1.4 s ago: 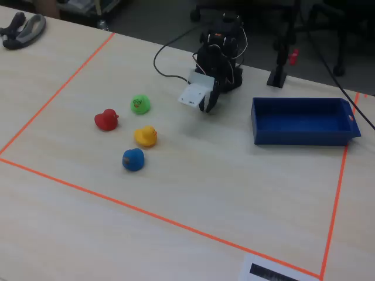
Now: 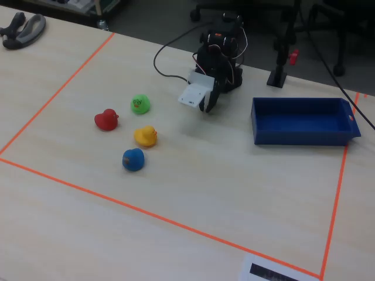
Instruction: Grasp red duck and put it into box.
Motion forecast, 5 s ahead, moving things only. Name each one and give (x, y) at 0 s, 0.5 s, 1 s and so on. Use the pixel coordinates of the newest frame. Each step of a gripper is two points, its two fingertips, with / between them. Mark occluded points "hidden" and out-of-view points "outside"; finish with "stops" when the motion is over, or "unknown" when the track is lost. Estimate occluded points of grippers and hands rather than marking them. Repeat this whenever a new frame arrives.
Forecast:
red rubber duck: (107, 120) (107, 120) (107, 120) (107, 120) (107, 120) (107, 120) (107, 120) (107, 120) (107, 120) (107, 120) (121, 115)
gripper: (204, 112)/(204, 112) (204, 112)/(205, 113) (204, 112)/(205, 113) (194, 113)/(198, 115) (126, 54)/(137, 65) (89, 52)/(93, 65) (88, 73)/(91, 85) (91, 94)/(94, 107) (88, 97)/(92, 110) (91, 104)/(94, 118) (95, 113)/(99, 126)

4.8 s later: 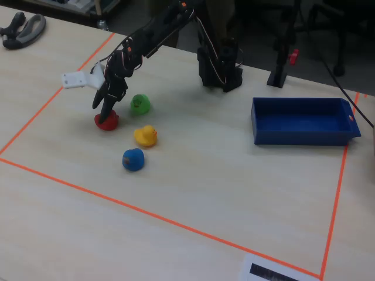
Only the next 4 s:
red rubber duck: (107, 120) (142, 108) (178, 97) (213, 85) hidden hidden (290, 116) stops
gripper: (92, 110)/(96, 124) (107, 118)/(111, 126) (105, 111)/(105, 113) (210, 91)/(213, 92) (284, 89)/(289, 89) (284, 103)/(298, 105) (244, 106)/(253, 107) (173, 100)/(173, 100) (178, 108)/(178, 108)

